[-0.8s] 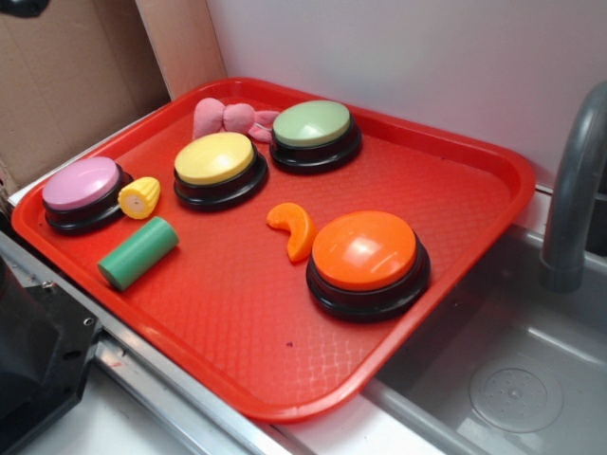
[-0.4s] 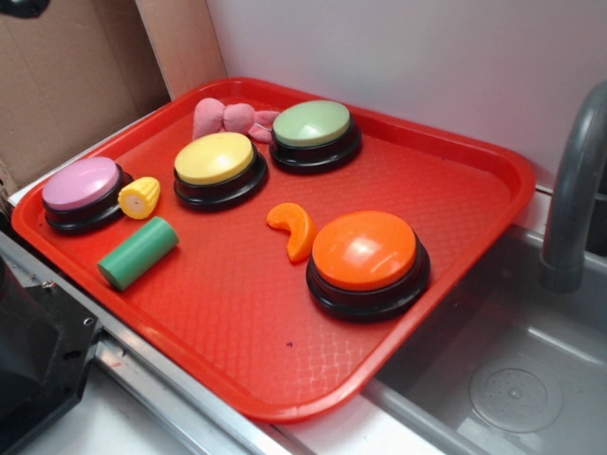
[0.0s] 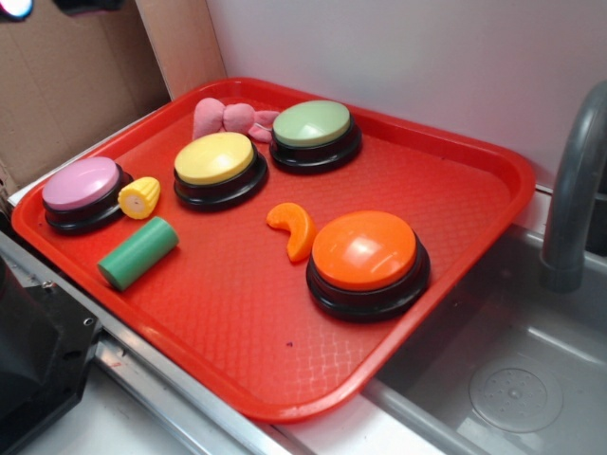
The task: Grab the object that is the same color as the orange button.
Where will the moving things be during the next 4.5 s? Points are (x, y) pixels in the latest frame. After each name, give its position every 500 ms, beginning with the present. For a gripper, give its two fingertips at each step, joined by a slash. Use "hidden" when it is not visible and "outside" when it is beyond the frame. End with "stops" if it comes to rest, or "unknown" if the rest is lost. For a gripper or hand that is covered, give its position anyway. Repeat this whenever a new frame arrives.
orange curved toy food slice: (294, 228) (294, 228) (294, 228) (294, 228) (294, 228) (306, 227) (302, 218) (269, 192) (187, 104) (116, 58)
black robot gripper: (11, 23)/(76, 9) (119, 68)/(199, 46) (223, 156)/(292, 135) (255, 213)/(317, 194) (280, 241)/(339, 222) (294, 235)/(334, 223) (291, 224)/(320, 216) (256, 194)/(286, 188) (179, 99)/(206, 101) (112, 50)/(133, 58)

